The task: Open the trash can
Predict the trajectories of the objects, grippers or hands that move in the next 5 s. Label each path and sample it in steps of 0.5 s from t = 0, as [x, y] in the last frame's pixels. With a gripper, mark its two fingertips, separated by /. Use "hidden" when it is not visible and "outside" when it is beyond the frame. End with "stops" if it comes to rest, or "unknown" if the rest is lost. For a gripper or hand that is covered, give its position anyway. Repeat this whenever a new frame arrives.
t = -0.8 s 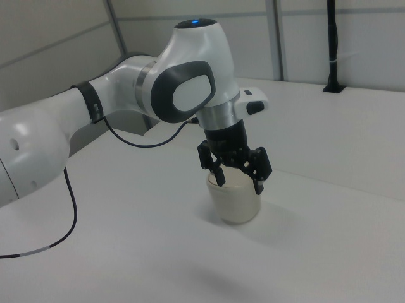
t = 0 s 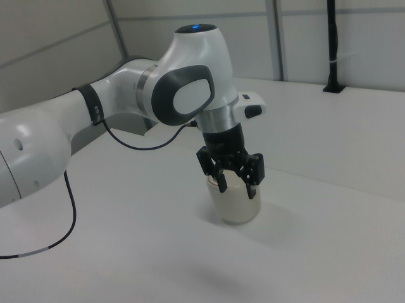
cream trash can lid: [232, 174] [232, 174] [232, 174] [232, 174] [232, 174] [232, 175] [233, 164] [235, 152] stops
gripper: [253, 196]/[226, 190] [231, 191]/[223, 189] [233, 174]/[233, 174] [233, 174]/[233, 173] [234, 179]/[233, 179] [234, 179]/[233, 179] [243, 163]/[241, 163] [251, 169]/[235, 166] [255, 178]/[224, 173] [256, 180]/[223, 174] [253, 185]/[219, 180]

